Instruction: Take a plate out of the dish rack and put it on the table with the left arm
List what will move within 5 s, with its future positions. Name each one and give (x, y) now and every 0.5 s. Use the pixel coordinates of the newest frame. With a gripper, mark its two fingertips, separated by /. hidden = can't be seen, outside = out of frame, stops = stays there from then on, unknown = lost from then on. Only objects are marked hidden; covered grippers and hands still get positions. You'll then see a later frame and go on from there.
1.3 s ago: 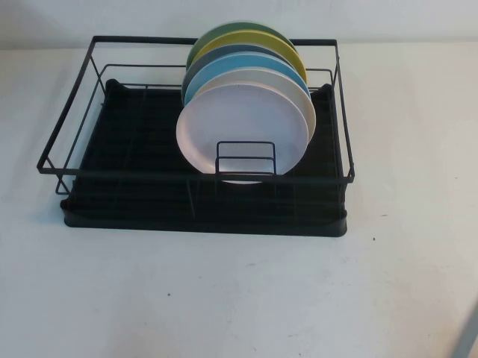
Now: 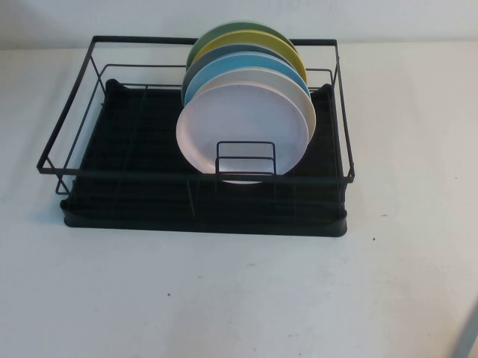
pink plate: (242, 133) (242, 133) (242, 133) (242, 133) (242, 133) (242, 133) (242, 133) (247, 110) (245, 45) (234, 202) (220, 289)
robot's left gripper: outside outside outside (148, 59)/(148, 59) (229, 83)/(232, 101) (239, 70)/(246, 96) (239, 79)/(246, 98) (237, 68)/(238, 71) outside (152, 150)/(152, 150) (161, 298)/(161, 298)

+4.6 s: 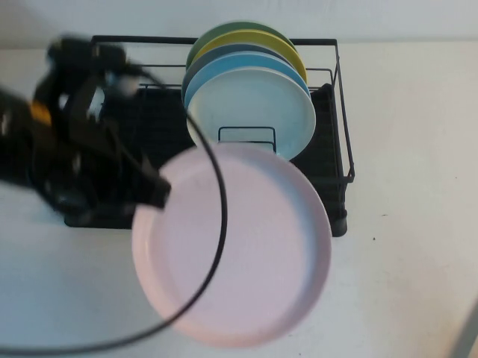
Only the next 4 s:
pink plate: (232, 245) (217, 301) (220, 326) (229, 331) stops
robot's left gripper: (162, 197)/(162, 197) (152, 300)/(152, 300) (133, 302)/(158, 303) (119, 256)/(127, 258) (81, 271)/(81, 271) (26, 281)/(26, 281) outside (2, 340)/(2, 340) (4, 340)/(4, 340)

